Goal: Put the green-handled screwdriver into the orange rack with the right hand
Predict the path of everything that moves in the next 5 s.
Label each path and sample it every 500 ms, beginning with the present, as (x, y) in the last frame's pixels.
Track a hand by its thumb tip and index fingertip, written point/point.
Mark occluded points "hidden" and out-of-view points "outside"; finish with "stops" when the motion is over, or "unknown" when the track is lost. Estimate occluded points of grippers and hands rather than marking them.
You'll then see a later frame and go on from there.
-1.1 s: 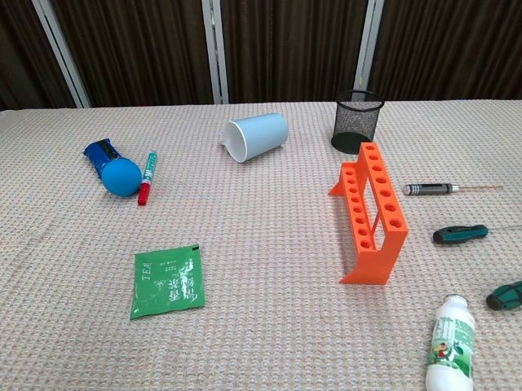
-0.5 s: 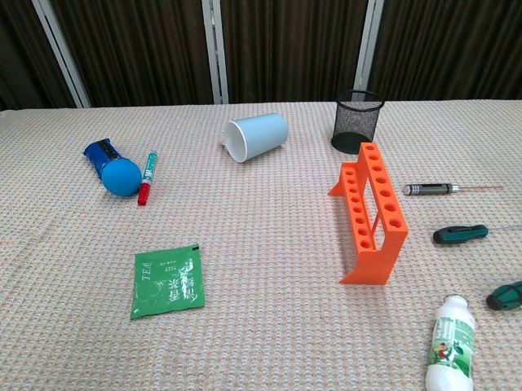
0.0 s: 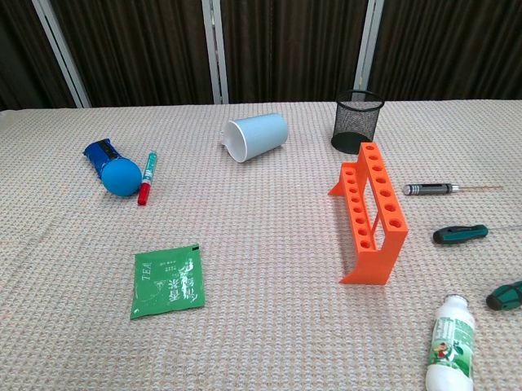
green-handled screwdriver: (471, 234) (471, 234) (471, 234) (471, 234) (471, 234) (471, 234) (471, 233) (472, 233) (469, 211) (462, 164) (452, 108)
right robot hand: outside outside outside (477, 217)/(454, 186) (460, 241)/(441, 216) (455, 248)/(438, 226) (451, 248)/(437, 229) (452, 247)/(439, 230) (452, 219)/(444, 199) (454, 160)/(450, 138) (458, 87)/(454, 68)

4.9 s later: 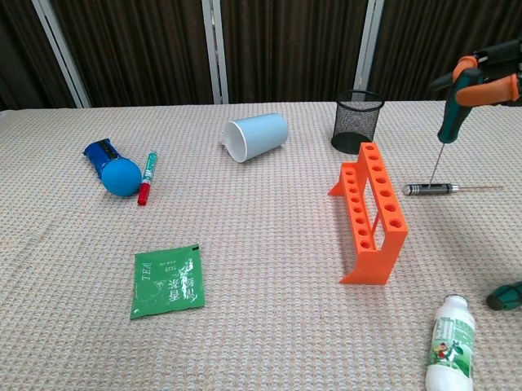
green-handled screwdriver: (454, 116) (444, 84) (414, 104) (404, 112) (408, 110) (412, 111) (408, 125) (403, 142) (400, 160) (398, 174) (396, 177)
right robot hand: (458, 98)/(457, 78) (456, 56)/(448, 42) (420, 79)/(413, 63) (409, 89)/(404, 73) (412, 87)/(408, 71) (416, 88)/(411, 72) (412, 103)/(407, 87) (406, 123)/(402, 105) (403, 144)/(399, 123) (402, 160)/(397, 138) (411, 156)/(392, 122)

